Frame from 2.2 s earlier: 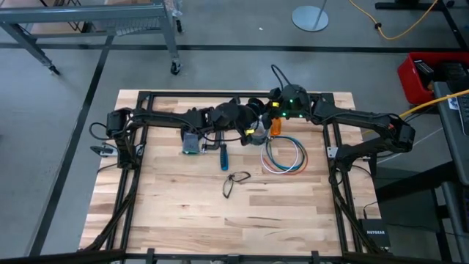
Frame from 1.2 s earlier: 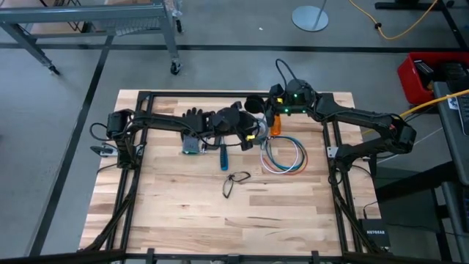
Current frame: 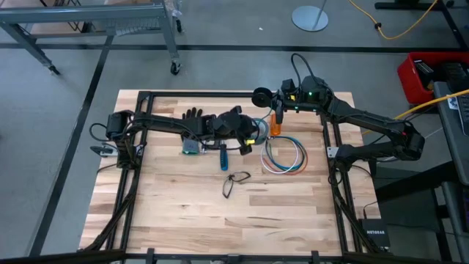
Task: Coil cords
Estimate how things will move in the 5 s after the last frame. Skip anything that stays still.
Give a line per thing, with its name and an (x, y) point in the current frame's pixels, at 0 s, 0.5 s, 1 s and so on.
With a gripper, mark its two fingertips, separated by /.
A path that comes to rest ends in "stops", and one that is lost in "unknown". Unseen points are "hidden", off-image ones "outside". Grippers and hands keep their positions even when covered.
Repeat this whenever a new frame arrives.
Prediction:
black spool: (262, 98) (262, 98) (262, 94) (262, 93) (262, 93) (263, 98) (267, 112) (268, 117) (261, 117) stops
green wire: (268, 111) (269, 111) (270, 109) (270, 109) (270, 109) (268, 110) (264, 118) (262, 121) (256, 123) (252, 125) (251, 127)
robot's left gripper: (258, 128)/(258, 128) (258, 125)/(260, 131) (261, 130)/(262, 135) (262, 129)/(263, 133) (264, 127)/(265, 132) (258, 128)/(258, 129) (247, 121)/(247, 121) (249, 114)/(249, 114) (253, 110)/(253, 110) (253, 113)/(253, 113) (249, 122)/(249, 122)
robot's right gripper: (259, 99)/(259, 99) (259, 99)/(259, 99) (260, 95)/(260, 95) (260, 95)/(260, 95) (260, 94)/(260, 94) (259, 99)/(259, 99) (268, 115)/(268, 115) (272, 118)/(272, 118) (267, 115)/(267, 115) (262, 117)/(262, 117) (265, 119)/(265, 119)

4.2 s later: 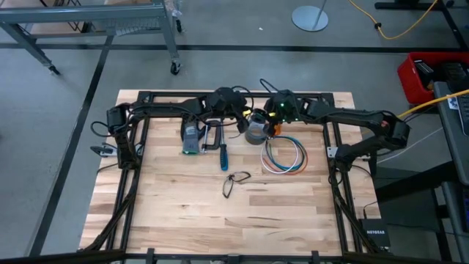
black spool: (259, 117) (260, 118) (258, 120) (251, 126) (250, 126) (250, 124) (251, 120) (250, 115) (249, 113) (247, 109) (247, 107)
green wire: (253, 123) (252, 126) (250, 128) (250, 133) (250, 134) (252, 132) (254, 126) (253, 119) (253, 117) (253, 113) (253, 111)
robot's left gripper: (253, 111)/(253, 111) (250, 117)/(250, 117) (251, 120)/(251, 120) (256, 121)/(256, 121) (257, 123)/(257, 123) (257, 122)/(258, 126) (257, 126)/(259, 130) (258, 129)/(259, 133) (259, 129)/(259, 129) (260, 128)/(260, 128) (256, 128)/(256, 128)
robot's right gripper: (262, 116)/(262, 116) (264, 118)/(264, 118) (265, 119)/(265, 119) (259, 122)/(259, 121) (253, 121)/(253, 121) (251, 121)/(251, 121) (252, 119)/(252, 119) (248, 115)/(248, 115) (245, 113)/(245, 113) (242, 111)/(242, 111) (241, 110)/(241, 110)

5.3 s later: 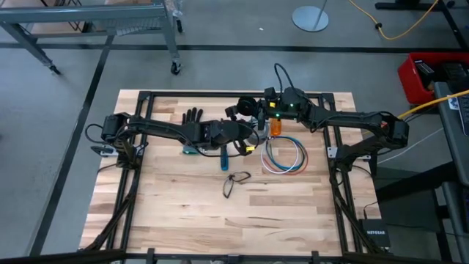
black spool: (246, 106) (253, 111) (258, 111) (265, 106) (274, 102) (284, 102) (279, 101) (260, 96) (249, 100) (246, 102) (245, 106)
green wire: (253, 111) (258, 113) (262, 113) (270, 108) (280, 103) (291, 103) (286, 102) (267, 99) (256, 103) (253, 105) (253, 108)
robot's left gripper: (255, 128)/(255, 128) (253, 129)/(253, 129) (249, 128)/(250, 130) (246, 128)/(248, 130) (225, 133)/(226, 135) (204, 124)/(206, 125) (212, 126)/(214, 128) (235, 125)/(236, 128) (246, 123)/(247, 125) (253, 125)/(254, 128) (256, 130)/(257, 132)
robot's right gripper: (241, 108)/(241, 108) (249, 110)/(249, 110) (254, 113)/(254, 113) (257, 107)/(257, 106) (268, 103)/(268, 103) (282, 105)/(282, 105) (275, 103)/(275, 103) (252, 97)/(252, 97) (239, 101)/(239, 101) (239, 101)/(239, 101) (238, 105)/(238, 105)

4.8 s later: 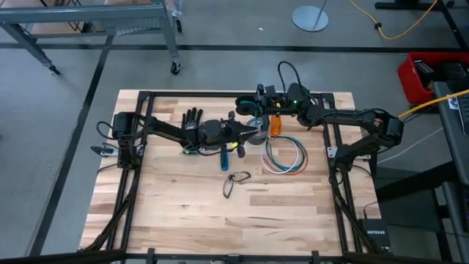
black spool: (245, 106) (245, 106) (245, 106) (245, 106) (246, 107) (250, 116) (255, 124) (257, 129) (259, 133) (261, 140) (262, 146)
green wire: (253, 108) (253, 108) (253, 108) (253, 108) (253, 111) (255, 122) (255, 130) (254, 131) (254, 132) (254, 136) (256, 143)
robot's left gripper: (257, 129)/(258, 131) (255, 127)/(256, 130) (256, 125)/(258, 131) (257, 124)/(258, 127) (257, 126)/(257, 127) (249, 133)/(249, 133) (239, 131)/(239, 131) (243, 126)/(243, 126) (247, 128)/(247, 128) (251, 130)/(251, 130) (254, 131)/(254, 131)
robot's right gripper: (238, 105)/(238, 105) (238, 105)/(238, 105) (238, 105)/(238, 105) (238, 105)/(238, 105) (238, 107)/(238, 107) (245, 116)/(245, 116) (252, 126)/(252, 126) (257, 129)/(257, 129) (260, 135)/(260, 135) (261, 144)/(261, 144) (261, 150)/(261, 149)

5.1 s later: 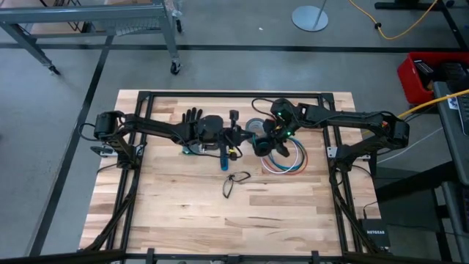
black spool: (262, 147) (268, 154) (268, 161) (268, 163) (267, 163) (256, 149) (252, 139) (248, 133) (244, 126) (243, 122) (243, 119)
green wire: (256, 144) (261, 154) (263, 159) (263, 161) (263, 161) (254, 147) (251, 137) (248, 130) (245, 123) (244, 120) (243, 117)
robot's left gripper: (255, 133)/(255, 133) (256, 144)/(256, 144) (258, 150)/(258, 150) (258, 153)/(258, 153) (259, 148)/(259, 148) (252, 136)/(252, 136) (250, 133)/(250, 133) (252, 129)/(252, 130) (253, 128)/(253, 129) (253, 129)/(253, 130) (252, 131)/(252, 132)
robot's right gripper: (261, 151)/(261, 151) (266, 161)/(266, 161) (266, 169)/(266, 169) (269, 172)/(269, 172) (267, 171)/(267, 171) (254, 155)/(254, 155) (254, 141)/(254, 141) (249, 134)/(249, 134) (245, 124)/(245, 124) (243, 120)/(243, 120) (240, 115)/(240, 115)

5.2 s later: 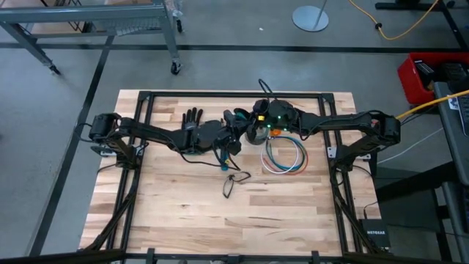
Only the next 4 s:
black spool: (243, 117) (241, 104) (244, 108) (245, 117) (246, 130) (247, 147) (249, 158) stops
green wire: (243, 116) (246, 104) (247, 107) (249, 117) (249, 128) (251, 145) (252, 156) stops
robot's left gripper: (252, 131)/(252, 132) (251, 136)/(251, 138) (233, 121)/(234, 123) (205, 120)/(206, 122) (209, 139)/(209, 141) (222, 149)/(222, 151) (237, 153)/(236, 155) (239, 153)/(239, 155) (241, 150)/(241, 153)
robot's right gripper: (239, 113)/(239, 113) (237, 103)/(237, 103) (239, 109)/(239, 109) (240, 119)/(240, 119) (242, 130)/(242, 130) (244, 151)/(244, 151) (247, 161)/(247, 161) stops

